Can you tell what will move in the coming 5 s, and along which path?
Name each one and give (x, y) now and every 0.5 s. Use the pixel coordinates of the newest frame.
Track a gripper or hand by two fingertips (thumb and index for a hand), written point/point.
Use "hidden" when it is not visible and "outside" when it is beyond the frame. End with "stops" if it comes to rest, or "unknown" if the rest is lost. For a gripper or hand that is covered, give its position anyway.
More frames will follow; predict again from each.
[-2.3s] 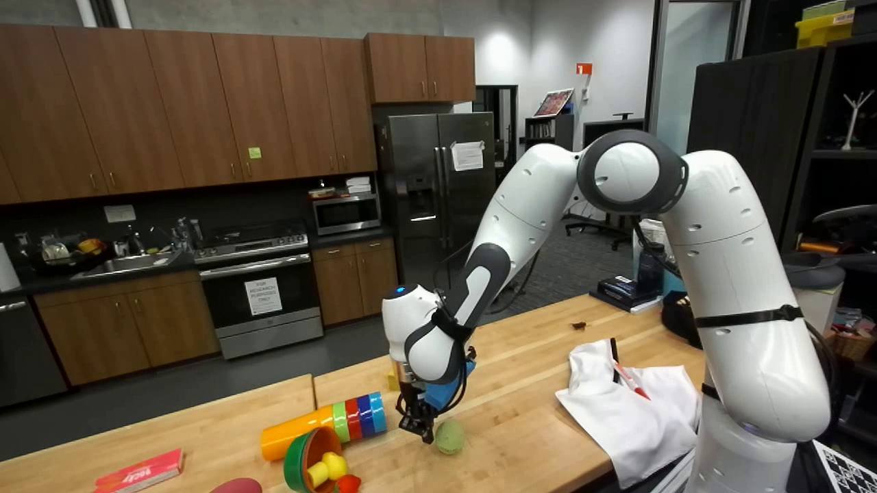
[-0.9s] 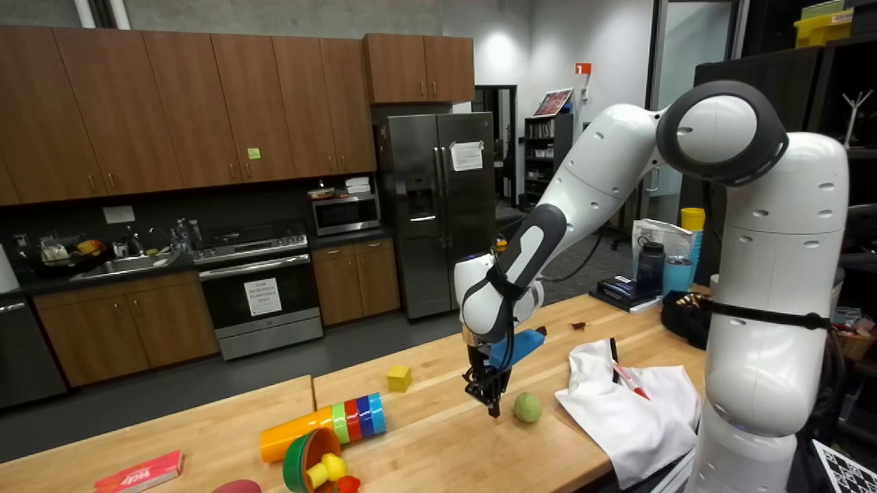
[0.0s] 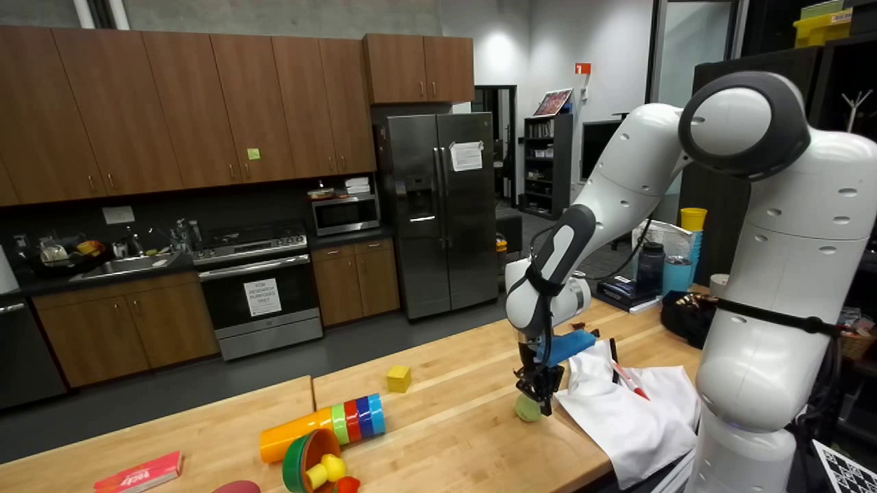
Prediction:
green tennis ball: (528, 407) (528, 407) (528, 407) (529, 407) (530, 406) (532, 404) (533, 403) (530, 403) (511, 410) (484, 421) (462, 426)
human hand: outside outside outside (241, 367)/(226, 385) (320, 341)/(308, 357) (418, 309)/(409, 321) (517, 277)/(511, 286) outside outside outside outside
gripper: (547, 415)/(546, 415) (545, 409)/(545, 410) (553, 408)/(543, 415) (558, 395)/(538, 413) (544, 386)/(521, 404) (545, 393)/(525, 409) (542, 397)/(528, 411) (538, 397)/(525, 412) (517, 403)/(506, 419) (488, 412)/(478, 431) (467, 416)/(458, 435)

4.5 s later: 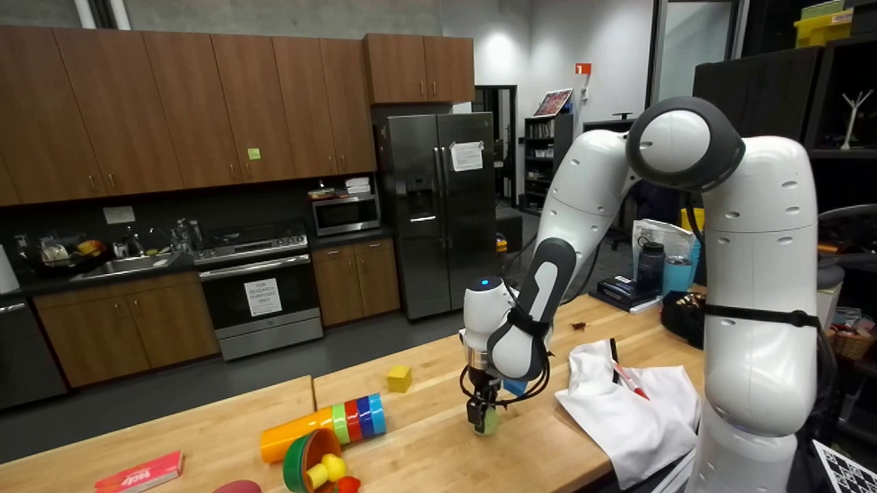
green tennis ball: (485, 420) (463, 426) (437, 428) (418, 435) (414, 435) (412, 435) (412, 435) (422, 429) (455, 408) (497, 378) (550, 355)
gripper: (490, 411)/(480, 430) (469, 415)/(459, 435) (442, 418)/(433, 438) (422, 424)/(414, 445) (421, 423)/(410, 448) (422, 422)/(410, 450) (411, 417)/(400, 447) (420, 422)/(413, 443) (445, 399)/(439, 419) (495, 369)/(485, 385) (552, 346)/(539, 358)

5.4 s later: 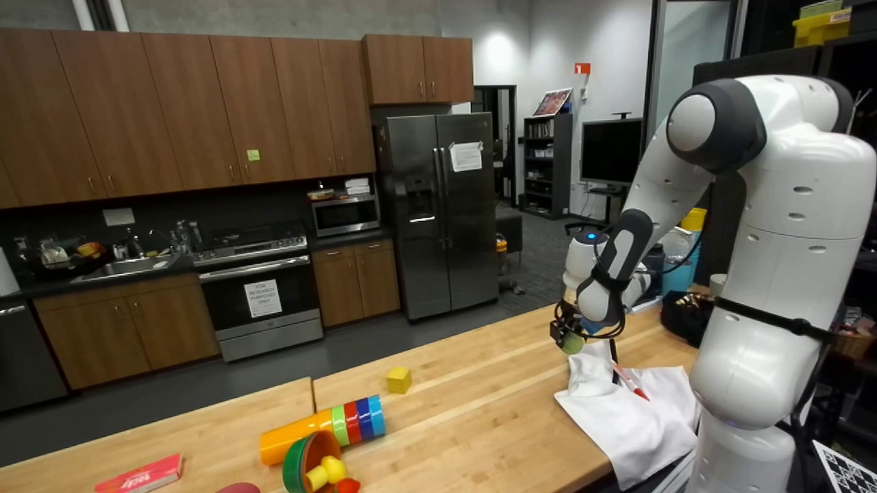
green tennis ball: (573, 342) (583, 355) (586, 358) (549, 374) (490, 373) (443, 380) (410, 393) (398, 393) (388, 391) (381, 389) (381, 389)
gripper: (575, 336)/(560, 345) (589, 352)/(571, 357) (597, 355)/(577, 359) (598, 354)/(571, 359) (595, 352)/(569, 359) (542, 362)/(523, 377) (452, 398)/(441, 421) (399, 400)/(393, 428) (378, 397)/(377, 426) (365, 363)/(362, 392) (374, 350)/(370, 375)

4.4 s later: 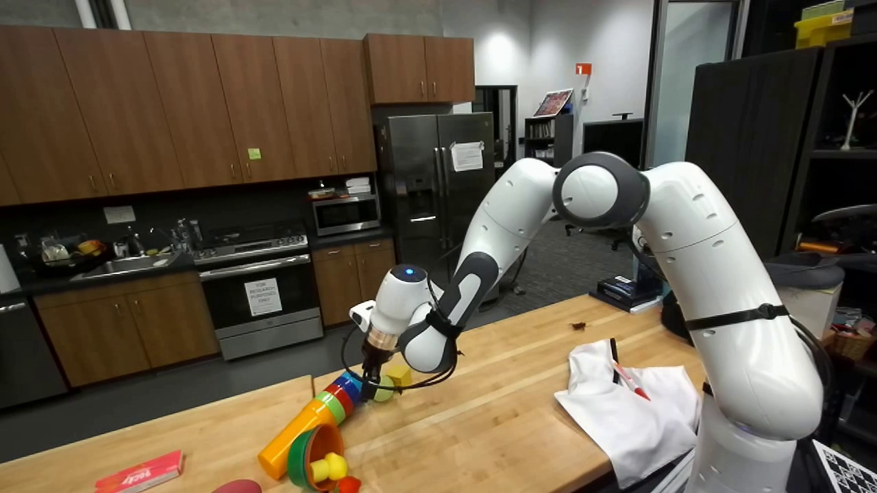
green tennis ball: (381, 389) (381, 389) (381, 389) (381, 389) (381, 389) (385, 392) (394, 398) (401, 407) stops
gripper: (365, 370)/(363, 400) (373, 349)/(369, 377) (370, 361)/(368, 373) (372, 372)/(372, 373) (381, 377)/(381, 377) (388, 378)/(388, 379) (454, 400)/(454, 400) (491, 394)/(490, 400) (491, 395)/(489, 409) (464, 398)/(462, 424) (429, 410)/(429, 437)

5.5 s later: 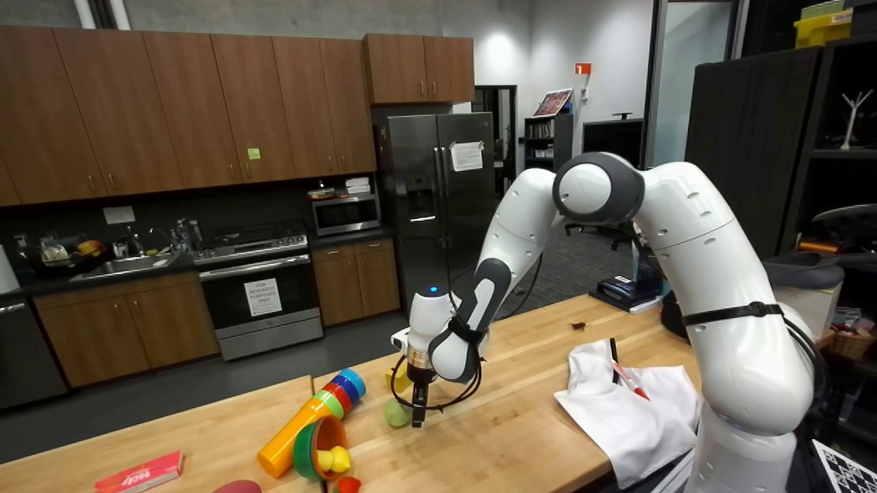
green tennis ball: (399, 412) (399, 412) (397, 412) (415, 401) (432, 389) (467, 376) (497, 370) (500, 379) (486, 389) (473, 390) (465, 389)
gripper: (417, 397)/(416, 425) (403, 394)/(399, 422) (392, 397)/(386, 426) (395, 400)/(390, 421) (419, 381)/(415, 400) (469, 365)/(464, 383) (511, 356)/(507, 371) (496, 378)/(490, 392) (486, 387)/(478, 402) (469, 393)/(464, 410) (465, 380)/(459, 396)

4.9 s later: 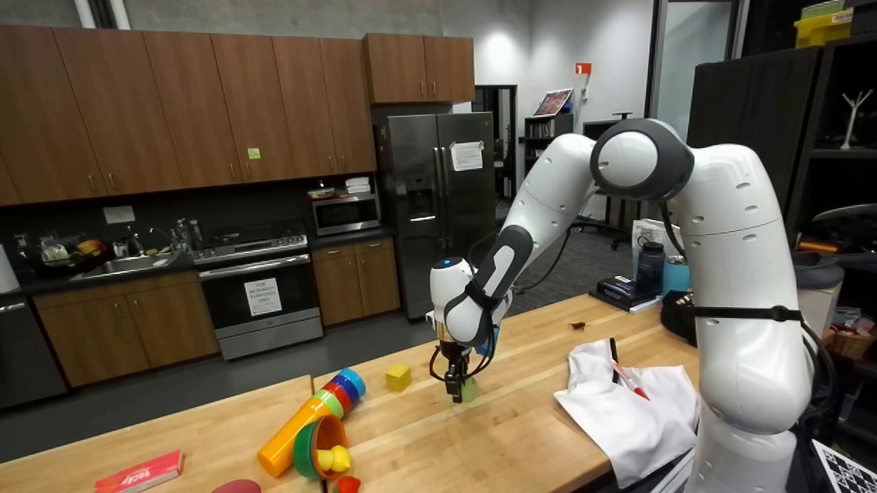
gripper: (463, 384)/(458, 401) (475, 371)/(468, 386) (474, 366)/(464, 381) (461, 379)/(450, 394) (465, 374)/(452, 389) (467, 372)/(454, 387) (469, 368)/(451, 388) (463, 363)/(447, 386) (460, 368)/(446, 391) (452, 374)/(441, 398) (438, 388)/(428, 411)

